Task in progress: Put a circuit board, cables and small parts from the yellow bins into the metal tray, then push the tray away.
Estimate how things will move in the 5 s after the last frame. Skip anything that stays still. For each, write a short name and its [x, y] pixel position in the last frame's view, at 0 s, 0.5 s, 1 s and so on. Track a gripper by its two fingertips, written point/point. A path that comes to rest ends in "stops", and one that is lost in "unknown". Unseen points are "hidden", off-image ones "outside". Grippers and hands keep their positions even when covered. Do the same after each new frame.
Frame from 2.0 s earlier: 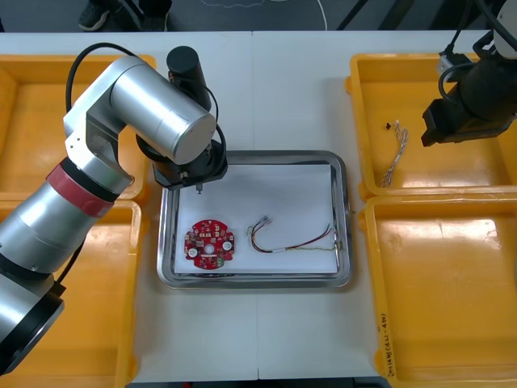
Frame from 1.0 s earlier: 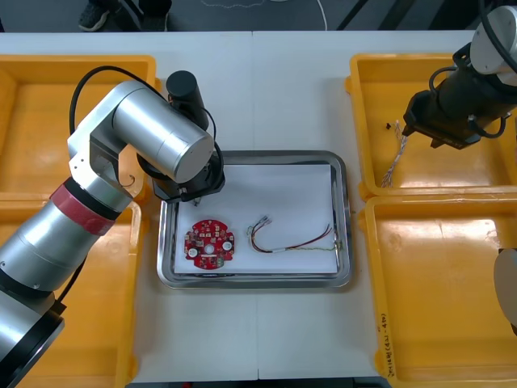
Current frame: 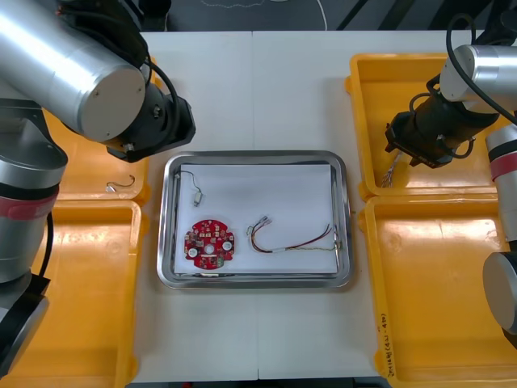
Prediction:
small white connector with thin wire: [120, 184] [120, 184] [120, 184] [120, 184] [120, 184] [120, 184] [120, 184] [120, 184] [120, 184] [117, 185] [108, 181]
gray twisted cable: [396, 152] [396, 152] [395, 152] [390, 152] [394, 152] [406, 150] [400, 143] [385, 138] [357, 140] [317, 157] [298, 171]
robot's left gripper: [188, 139]/[160, 148] [145, 123]/[116, 132] [118, 123]/[90, 126] [116, 142]/[90, 147] [121, 162]/[96, 165] [123, 176]/[98, 179] [124, 179]/[100, 182] [126, 179]/[101, 183] [127, 180]/[103, 184] [120, 185]/[109, 187] [113, 183]/[113, 183]
robot's right gripper: [386, 150]/[407, 163] [377, 157]/[397, 170] [377, 159]/[391, 169] [382, 162]/[383, 163] [386, 167]/[386, 167] [405, 158]/[406, 158] [401, 149]/[401, 149] [385, 145]/[385, 145] [359, 147]/[359, 147] [322, 162]/[322, 161] [298, 174]/[298, 173]

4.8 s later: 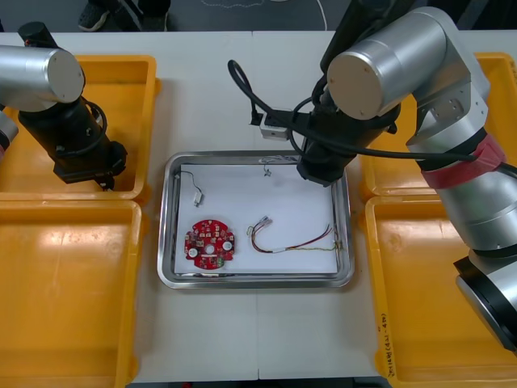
small white connector with thin wire: [111, 185] [103, 174] [94, 162] [81, 144] [69, 122] [71, 118] [97, 134] [107, 141] stops
gray twisted cable: [301, 166] [293, 179] [285, 191] [283, 195] stops
robot's left gripper: [114, 186]/[114, 186] [114, 173]/[114, 173] [103, 156]/[103, 156] [88, 135]/[88, 135] [72, 103]/[71, 103] [69, 88]/[48, 91] [71, 93]/[40, 97] [74, 100]/[45, 106] [96, 111]/[71, 121] [116, 131]/[94, 143] [124, 130]/[103, 143]
robot's right gripper: [305, 168]/[306, 167] [294, 183]/[294, 182] [289, 191]/[289, 190] [287, 195]/[287, 195] [286, 204]/[287, 186] [285, 207]/[286, 183] [292, 192]/[295, 167] [305, 185]/[316, 162] [327, 184]/[347, 166] [364, 200]/[387, 187] [398, 207]/[424, 197]

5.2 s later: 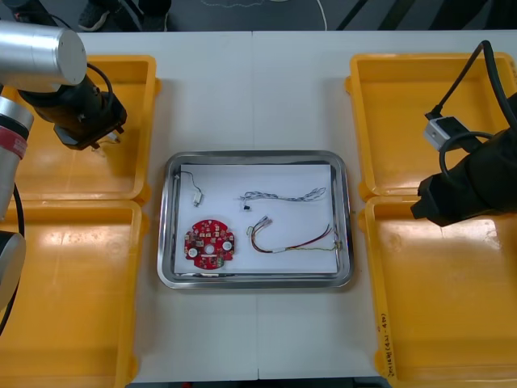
small white connector with thin wire: [107, 141] [110, 141] [111, 141] [110, 141] [98, 116] [121, 128] [153, 148] [184, 169] [197, 179] [205, 186] [212, 194]
robot's left gripper: [124, 131]/[103, 144] [129, 135]/[110, 148] [124, 137]/[116, 143] [120, 139]/[115, 142] [106, 113]/[100, 116] [139, 98]/[132, 101] [172, 126]/[166, 128] [200, 167]/[193, 168] [223, 182]/[217, 183] [228, 193]/[222, 194] [229, 196]/[216, 198]
robot's right gripper: [411, 215]/[437, 207] [433, 229]/[461, 226] [433, 233]/[462, 232] [432, 238]/[461, 239] stops

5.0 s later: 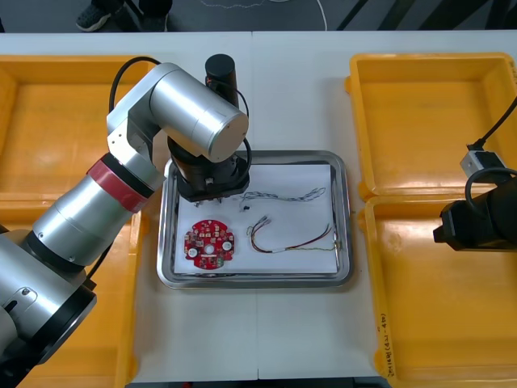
robot's left gripper: [229, 196]/[216, 198] [231, 187]/[204, 190] [210, 138]/[182, 144] [134, 115]/[104, 123] [81, 140]/[50, 143] [30, 183]/outside [12, 227]/outside [5, 253]/outside [5, 258]/outside stops
robot's right gripper: [432, 239]/[461, 239] [432, 239]/[461, 239] [432, 239]/[461, 239] [432, 239]/[461, 239] [432, 239]/[461, 239] [436, 240]/[465, 240] [434, 243]/[460, 236] [408, 236]/[430, 220] [368, 241]/[382, 218] [346, 249]/[359, 224] [305, 253]/[312, 224]

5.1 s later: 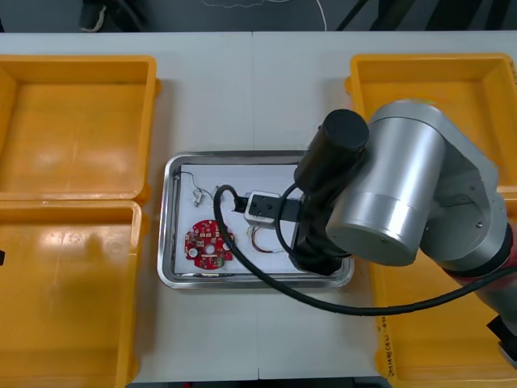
small white connector with thin wire: [195, 190] [195, 190] [195, 190] [195, 190] [195, 190] [194, 193] [192, 194] [188, 193] [191, 173] [196, 149] [197, 125]
small white connector with thin wire: [212, 195] [212, 195] [212, 195] [212, 195] [212, 195] [212, 198] [210, 198] [207, 196] [209, 176] [215, 152] [215, 128]
gray twisted cable: [283, 196] [283, 196] hidden [283, 196] [283, 196] [283, 200] [281, 199] [277, 193] [278, 175] [282, 153] [280, 131]
metal tray lined with white paper: [254, 219] [254, 219] [254, 219] [254, 219] [254, 219] [254, 222] [253, 222] [252, 217] [253, 197] [256, 171] [254, 146]
red circuit board: [209, 244] [209, 244] [209, 244] [209, 244] [209, 244] [209, 248] [208, 248] [207, 245] [208, 223] [210, 197] [210, 170]
red, black and yellow cable: [289, 240] [289, 240] [289, 240] [289, 240] [289, 240] [289, 243] [288, 242] [287, 236] [287, 215] [288, 191] [287, 166]
robot's right gripper: [299, 257]/[304, 227] [286, 265]/[285, 236] [272, 278]/[268, 248] [256, 292]/[252, 263] [253, 303]/[248, 275] [249, 311]/[244, 283] [246, 296]/[244, 284] [247, 289]/[245, 278] [247, 264]/[246, 255] [248, 235]/[248, 227] [248, 205]/[248, 198]

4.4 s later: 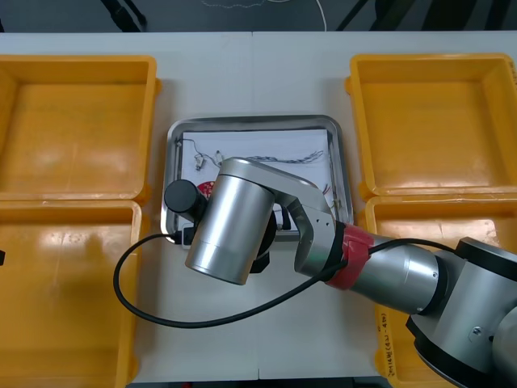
small white connector with thin wire: [196, 155] [197, 132] [198, 108] [198, 94] [199, 83] [200, 74] [202, 70] stops
small white connector with thin wire: [215, 158] [215, 135] [216, 111] [216, 97] [216, 87] [217, 78] [219, 74] stops
gray twisted cable: [282, 159] [281, 137] [279, 114] [278, 100] [278, 90] [279, 81] [280, 78] [278, 75] [276, 74] hidden hidden
metal tray lined with white paper: [256, 177] [255, 153] [253, 129] [253, 113] [253, 101] [254, 92] [255, 87] stops
red circuit board: [210, 204] [210, 177] [211, 151] [211, 135] [212, 123] [213, 113] stops
red, black and yellow cable: [288, 198] [287, 173] [286, 148] [285, 133] [285, 121] [285, 112] [286, 108] [284, 105] stops
robot's right gripper: [249, 243]/[249, 235] [248, 215]/[248, 207] [246, 185]/[246, 178] [246, 171]/[246, 164] [246, 154]/[246, 148] [244, 144]/[244, 139] [247, 139]/[247, 134] [246, 138]/[246, 132] [246, 147]/[245, 123] [252, 143]/[251, 118] [242, 147]/[243, 121]

